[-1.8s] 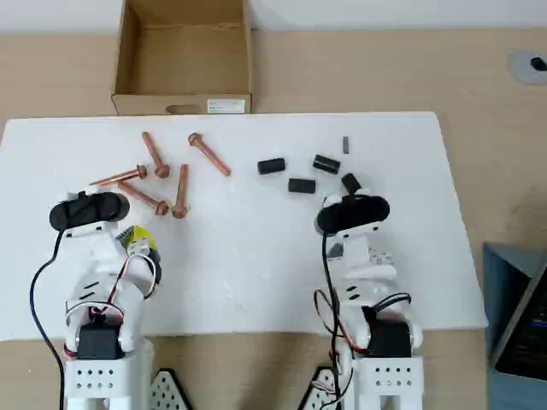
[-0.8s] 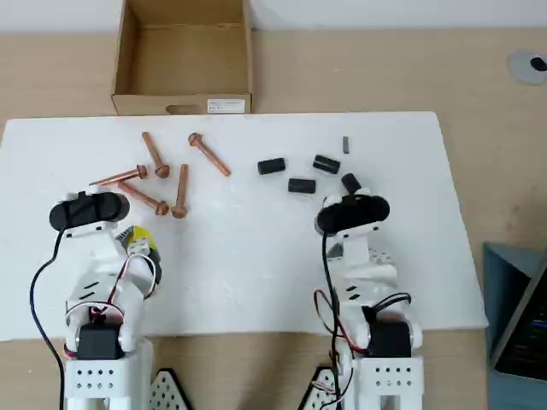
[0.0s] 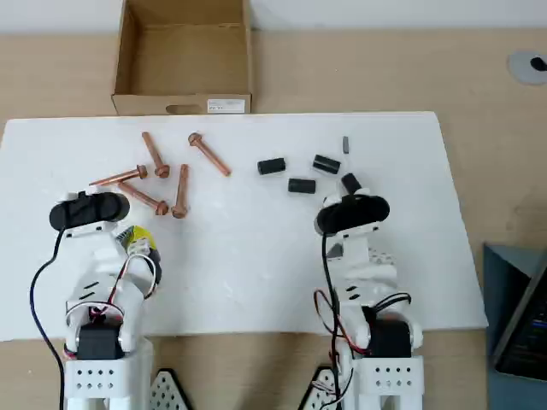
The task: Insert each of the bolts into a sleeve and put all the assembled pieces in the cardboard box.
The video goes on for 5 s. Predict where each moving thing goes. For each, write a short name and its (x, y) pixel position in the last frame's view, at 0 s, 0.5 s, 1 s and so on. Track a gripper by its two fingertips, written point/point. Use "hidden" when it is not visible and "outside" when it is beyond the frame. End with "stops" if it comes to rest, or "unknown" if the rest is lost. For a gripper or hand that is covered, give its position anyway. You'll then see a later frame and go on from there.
black sleeve: (353, 187) (353, 187) (353, 187) (353, 187) (353, 187) (353, 187) (353, 187) (353, 187) (354, 187) (376, 180) (395, 200)
left gripper: (132, 228)/(138, 227) (127, 229)/(133, 229) (119, 224)/(129, 221) (109, 214)/(124, 208) (107, 213)/(131, 198) (104, 215)/(137, 192) (104, 225)/(139, 195) (104, 233)/(139, 196) (104, 233)/(139, 196) (99, 210)/(133, 172) (132, 179)/(165, 139)
right gripper: (341, 224)/(348, 222) (348, 223)/(356, 221) (355, 208)/(364, 206) (361, 183)/(373, 179) (353, 183)/(375, 175) (345, 184)/(377, 170) (345, 187)/(375, 174) (345, 190)/(372, 177) (347, 190)/(362, 183) (368, 182)/(384, 176) (387, 201)/(403, 196)

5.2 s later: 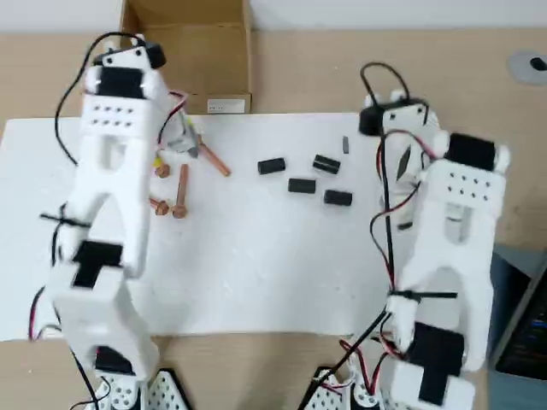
copper bolt: (209, 154) (209, 154) (204, 158) (199, 162) (194, 167) (197, 142) (199, 163) (187, 223) (180, 249) (175, 245) (189, 244)
black sleeve: (403, 215) (400, 232) (399, 234) (399, 235) (398, 237) hidden hidden (376, 230) hidden hidden (248, 289)
black sleeve: (338, 198) (338, 188) stops
left gripper: (156, 164)/(188, 123) (175, 156)/(203, 133) (178, 157)/(201, 139) (181, 157)/(198, 145) (184, 157)/(196, 151) (189, 132)/(201, 128) (193, 148)/(206, 147) (183, 201)/(196, 201) (172, 228)/(184, 225) (164, 234)/(178, 227) (178, 233)/(192, 226)
right gripper: (394, 216)/(410, 211) (391, 233)/(408, 228) (391, 235)/(407, 230) (390, 236)/(407, 231) (390, 237)/(406, 232) (400, 234)/(417, 229) (408, 242)/(426, 236) (385, 238)/(405, 235) (339, 241)/(359, 235) (285, 270)/(303, 258) (244, 299)/(261, 285)

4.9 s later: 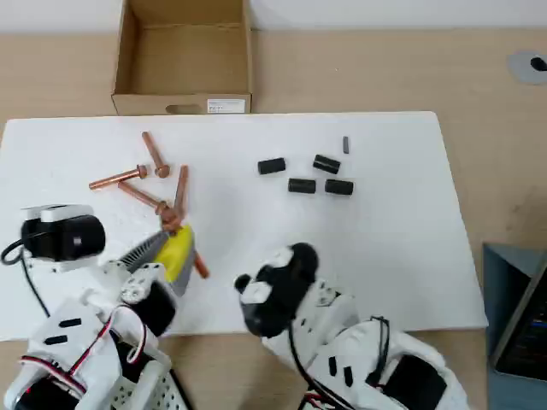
copper bolt: (184, 243) (210, 244) (215, 251) (216, 256) (216, 257) (222, 250) (225, 249) (244, 243) (273, 232) hidden hidden
black sleeve: (249, 289) (244, 289) (241, 288) (239, 287) (238, 279) (241, 270) (243, 269) (257, 259) (279, 240) hidden hidden
left gripper: (173, 233)/(187, 226) (198, 231)/(214, 225) (202, 239)/(217, 233) (202, 246)/(218, 240) (202, 248)/(218, 241) (205, 245)/(226, 243) (201, 242)/(231, 243) (173, 238)/(199, 238) (134, 233)/(144, 232) (133, 237)/(140, 237) (134, 239)/(141, 238)
right gripper: (245, 299)/(262, 285) (241, 299)/(257, 285) (237, 297)/(252, 283) (233, 295)/(249, 281) (230, 285)/(246, 270) (231, 275)/(247, 260) (232, 274)/(249, 258) (245, 262)/(264, 249) (268, 242)/(287, 234) (279, 190)/(297, 183) (255, 119)/(273, 111)

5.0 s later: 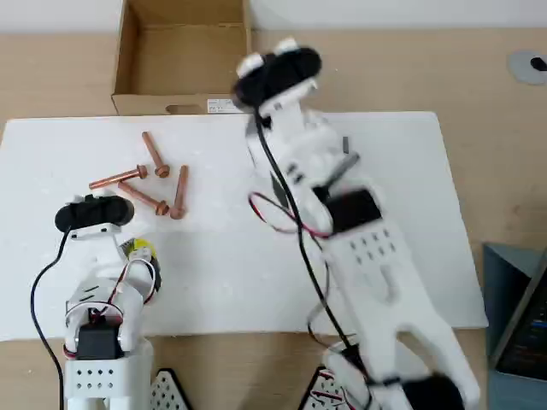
right gripper: (255, 119)/(273, 111) (221, 65)/(238, 57) (205, 53)/(220, 46) (211, 63)/(226, 56) (219, 72)/(237, 65) (225, 84)/(245, 76) (241, 100)/(257, 88) (259, 118)/(270, 101) (278, 135)/(282, 114) (277, 164)/(278, 136) (273, 181)/(271, 149)

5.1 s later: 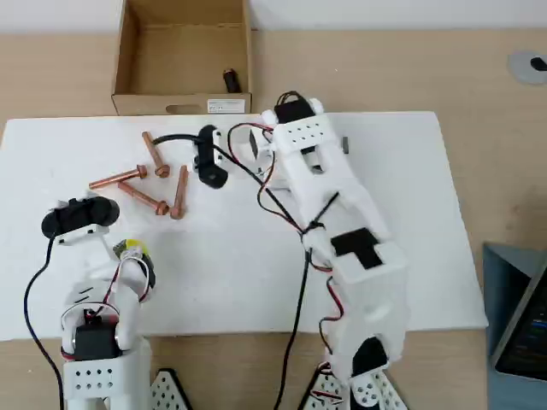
black sleeve: hidden hidden hidden hidden hidden hidden hidden (370, 208) (388, 212) (398, 214) hidden
left gripper: (126, 240)/(132, 239) (126, 240)/(132, 239) (126, 240)/(132, 239) (126, 240)/(132, 239) (126, 240)/(132, 239) (126, 240)/(132, 239) (121, 239)/(127, 238) (109, 231)/(115, 230) (105, 196)/(114, 195) (104, 174)/(115, 175) (107, 169)/(121, 179)
right gripper: (273, 180)/(271, 149) (273, 176)/(269, 153) (272, 173)/(269, 158) (269, 152)/(272, 137) (275, 141)/(285, 126) (315, 162)/(332, 152) (373, 188)/(393, 184) (364, 214)/(385, 210) (380, 217)/(401, 216) (389, 222)/(409, 222) (386, 227)/(406, 227)

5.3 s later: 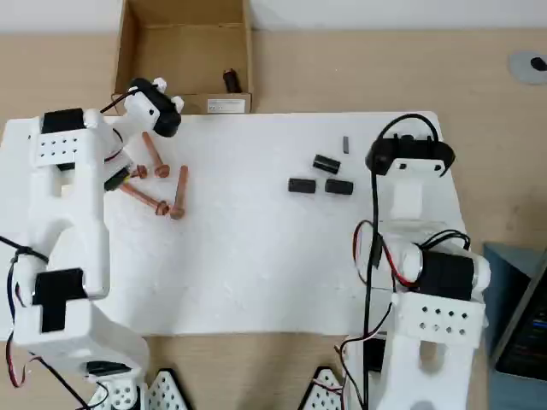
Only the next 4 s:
copper bolt: (119, 178) (118, 176) (118, 175) (118, 175) hidden (136, 153) (143, 192) (149, 228) (146, 232)
left gripper: (109, 167)/(124, 182) (115, 165)/(130, 178) (122, 163)/(135, 173) (127, 163)/(138, 171) (132, 145)/(143, 153) (139, 136)/(152, 143) (144, 173)/(158, 177) (144, 207)/(158, 208) (139, 214)/(154, 211)
right gripper: (384, 230)/(404, 230) (383, 231)/(403, 231) (382, 231)/(403, 231) (382, 231)/(403, 231) (382, 231)/(403, 231) (384, 231)/(404, 231) (384, 226)/(404, 224) (361, 225)/(382, 221) (325, 240)/(345, 232)

